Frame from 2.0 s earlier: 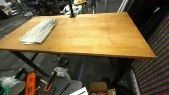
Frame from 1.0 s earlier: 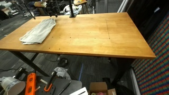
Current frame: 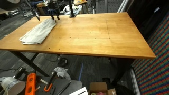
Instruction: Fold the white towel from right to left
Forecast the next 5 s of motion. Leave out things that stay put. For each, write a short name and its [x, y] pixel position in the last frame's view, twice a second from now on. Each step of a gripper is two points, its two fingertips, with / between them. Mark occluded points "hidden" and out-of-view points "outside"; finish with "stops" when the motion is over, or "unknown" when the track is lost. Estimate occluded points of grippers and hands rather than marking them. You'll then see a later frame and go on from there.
gripper: [59, 20]/[54, 20] [60, 19]/[55, 18] [61, 22]/[56, 21] [63, 22]/[59, 21] [63, 23]/[59, 22] [61, 20]/[57, 19] [58, 23]/[54, 21] [60, 23]/[55, 21] [64, 21]/[60, 18] [63, 20]/[59, 17] [58, 19]/[52, 17]

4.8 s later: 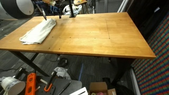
gripper: [60, 19]/[55, 16] [55, 20]/[49, 18] [53, 22]/[46, 20] [53, 24]/[45, 22] [54, 22]/[47, 22] [57, 21]/[50, 21] [59, 21]/[52, 21] [62, 21]/[55, 20] [61, 19]/[54, 18] [60, 10]/[52, 9] [64, 8]/[55, 7]

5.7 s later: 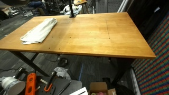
gripper: [64, 8]/[55, 7] [61, 8]/[52, 7] [52, 6]/[43, 6] [50, 6]/[42, 7] [54, 13]/[47, 15] [55, 18]/[47, 20] [55, 18]/[47, 21] [54, 17]/[46, 20] [54, 5]/[43, 8] [67, 3]/[56, 4] [72, 7]/[63, 7]

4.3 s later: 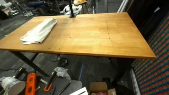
gripper: [62, 2]/[50, 3] [72, 6]/[63, 6] [72, 8]/[62, 8] [75, 10]/[65, 10] [84, 7]/[75, 7] [89, 8]/[80, 7] [89, 8]/[79, 7] [83, 7]/[74, 7] [76, 6]/[68, 6] [74, 3]/[65, 3] [73, 3]/[64, 4]

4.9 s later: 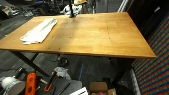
gripper: [73, 3]/[64, 4] [73, 4]/[64, 4] [73, 5]/[64, 6] [66, 9]/[57, 8] [59, 11]/[49, 9] [58, 11]/[48, 10] [57, 16]/[48, 15] [54, 17]/[45, 16] [50, 17]/[41, 18] [46, 20]/[38, 21] [48, 21]/[42, 23]

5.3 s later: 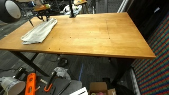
gripper: [48, 21]/[45, 22] [44, 22]/[43, 22] [38, 22]/[37, 22] [37, 20]/[35, 21] [43, 19]/[36, 21] [45, 20]/[39, 23] [44, 21]/[42, 22] [42, 21]/[41, 22] [43, 17]/[38, 20] [46, 13]/[37, 15] [51, 18]/[44, 19]

